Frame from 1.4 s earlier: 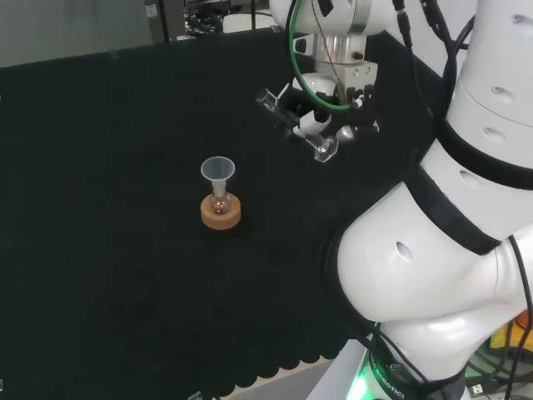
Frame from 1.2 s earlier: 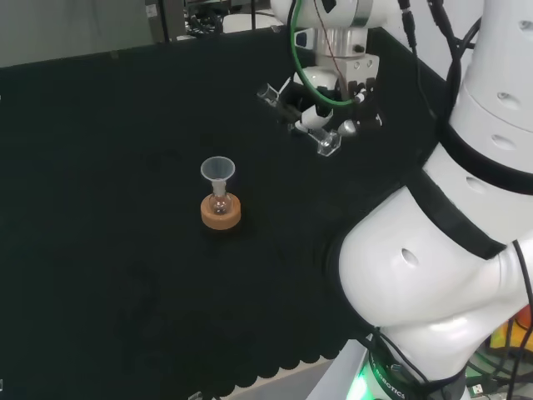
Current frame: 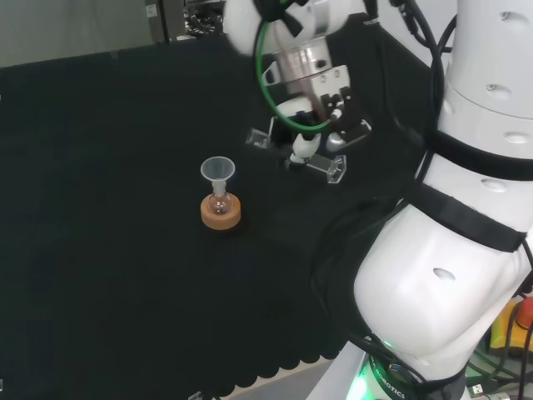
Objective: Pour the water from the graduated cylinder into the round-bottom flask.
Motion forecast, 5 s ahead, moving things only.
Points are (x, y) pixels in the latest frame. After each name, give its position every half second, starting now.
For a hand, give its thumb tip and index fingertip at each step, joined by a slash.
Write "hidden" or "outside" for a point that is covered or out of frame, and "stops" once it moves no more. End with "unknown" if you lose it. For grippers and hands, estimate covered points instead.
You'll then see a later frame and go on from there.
clear glass graduated cylinder: (298, 156) (297, 164) (294, 162) (293, 159) (292, 157) (291, 155) (285, 156) (282, 155) stops
five-fingered robot hand: (292, 167)/(277, 153) (291, 176)/(275, 165) (289, 173)/(272, 162) (288, 171)/(271, 160) (287, 169)/(270, 158) (286, 168)/(268, 158) (280, 169)/(261, 160) (277, 169)/(259, 159) stops

